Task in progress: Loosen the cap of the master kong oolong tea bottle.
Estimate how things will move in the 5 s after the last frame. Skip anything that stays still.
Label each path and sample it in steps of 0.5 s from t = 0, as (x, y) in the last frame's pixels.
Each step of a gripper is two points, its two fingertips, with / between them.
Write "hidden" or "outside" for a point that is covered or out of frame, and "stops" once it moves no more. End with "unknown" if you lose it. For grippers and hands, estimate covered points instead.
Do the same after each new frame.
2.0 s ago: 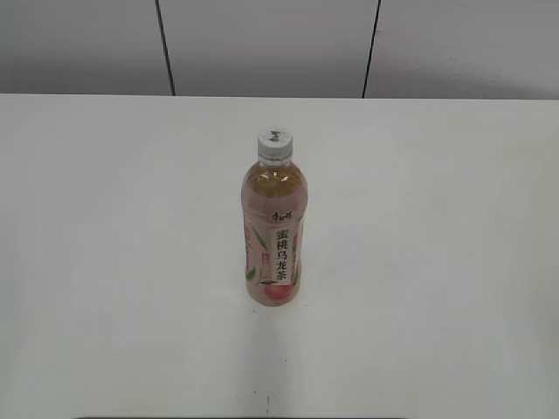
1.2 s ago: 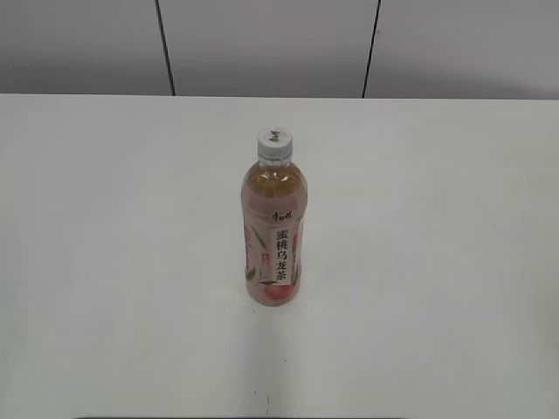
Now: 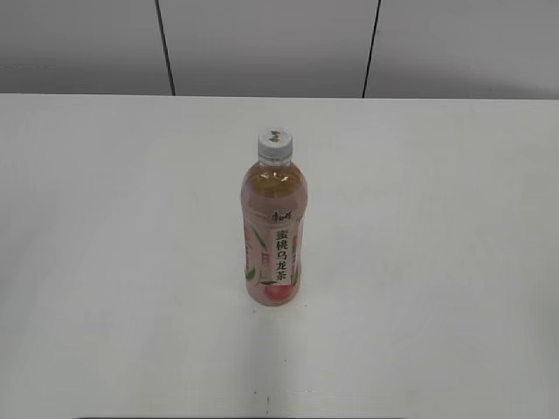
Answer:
pink oolong tea bottle: (274, 223) (274, 223) (274, 223) (274, 223) (274, 223) (274, 223) (274, 223) (274, 223) (274, 223) (288, 228) (286, 222)
white bottle cap: (275, 143) (275, 143) (275, 143) (275, 143) (275, 143) (275, 143) (275, 143) (275, 143) (275, 143) (296, 158) (287, 141)
robot's left gripper: outside outside outside outside outside outside (108, 192)/(146, 218) (195, 259)/(222, 293) (222, 214)/(248, 248) (282, 190)/(309, 231) (279, 195)/(309, 230)

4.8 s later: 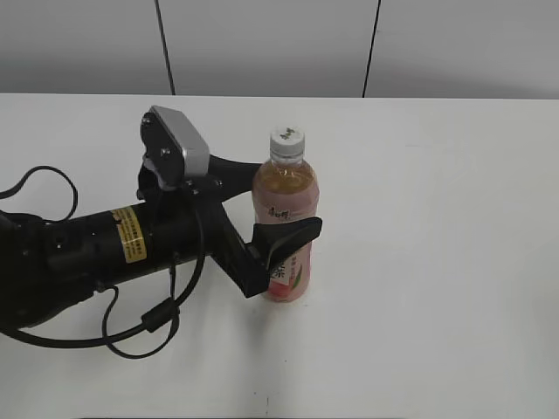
pink oolong tea bottle: (286, 222) (285, 222) (282, 227) (279, 232) (274, 237) (270, 243) (272, 247) (273, 248) (271, 244) stops
white bottle cap: (287, 141) (287, 141) (281, 144) (275, 148) (267, 153) (263, 161) (270, 169) (272, 172) (269, 166) stops
robot's left gripper: (281, 183)/(311, 219) (275, 213)/(305, 242) (291, 204)/(310, 224) (298, 211)/(317, 234) (280, 224)/(298, 248) (281, 229)/(298, 255) (284, 233)/(300, 261) (284, 233)/(300, 262) (279, 226)/(296, 253) stops
robot's right gripper: outside outside outside outside outside outside/(465, 131) (504, 208)/(543, 195) (335, 137)/(385, 124) (261, 162)/(312, 148) (256, 171)/(307, 158) (260, 170)/(298, 161)

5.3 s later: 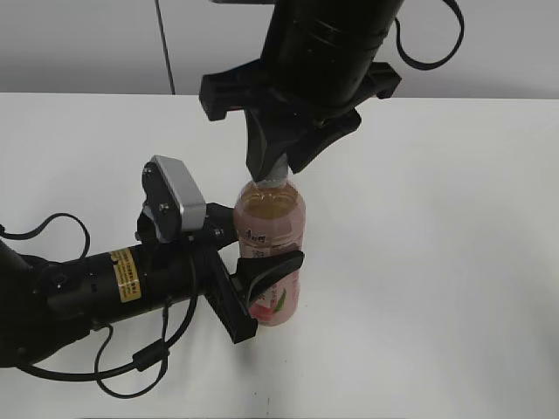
robot's right gripper: (263, 169)/(290, 163) (271, 175)/(282, 155) (280, 173)/(274, 149) (271, 184)/(270, 147) (251, 177)/(294, 153) (241, 171)/(297, 165) (239, 172)/(292, 167) (257, 175)/(279, 161) (274, 179)/(262, 153) (254, 184)/(241, 142) (248, 154)/(288, 127)

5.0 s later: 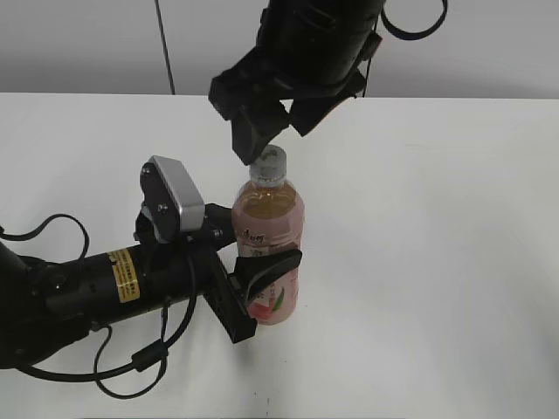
white bottle cap: (267, 161) (267, 161) (267, 161) (268, 161) (267, 161) (266, 159) (266, 149) (349, 182) (432, 214) (445, 253) (428, 276)
robot's right gripper: (251, 153)/(294, 128) (234, 147)/(291, 140) (233, 166)/(289, 159) (248, 166)/(277, 159) (257, 174)/(258, 151) (258, 176)/(249, 151) (258, 166)/(249, 142) (314, 121)/(315, 97) (464, 164)/(488, 158) (422, 259)/(445, 257) (398, 274)/(432, 269)

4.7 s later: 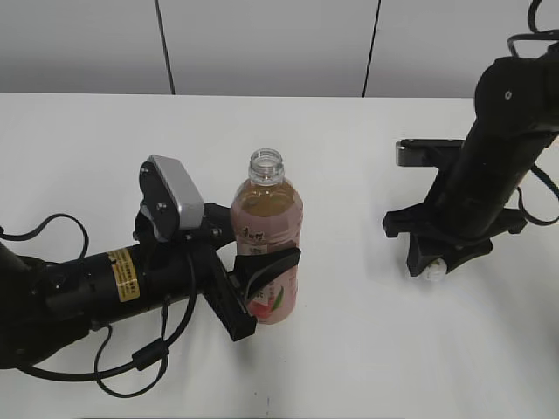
white bottle cap: (433, 269) (426, 279) (420, 287) stops
robot's left gripper: (276, 225)/(293, 250) (276, 224)/(293, 250) (267, 221)/(293, 258) (242, 237)/(270, 274) (208, 195)/(242, 230) (153, 183)/(193, 212) (90, 199)/(135, 217) (51, 168)/(96, 185) outside outside outside
robot's right gripper: (415, 271)/(437, 269) (395, 274)/(435, 269) (394, 278)/(436, 274) (396, 277)/(438, 272) (397, 279)/(438, 273) (396, 279)/(438, 274) (399, 285)/(441, 279) (403, 275)/(444, 267) (444, 224)/(491, 214) (548, 333)/outside outside

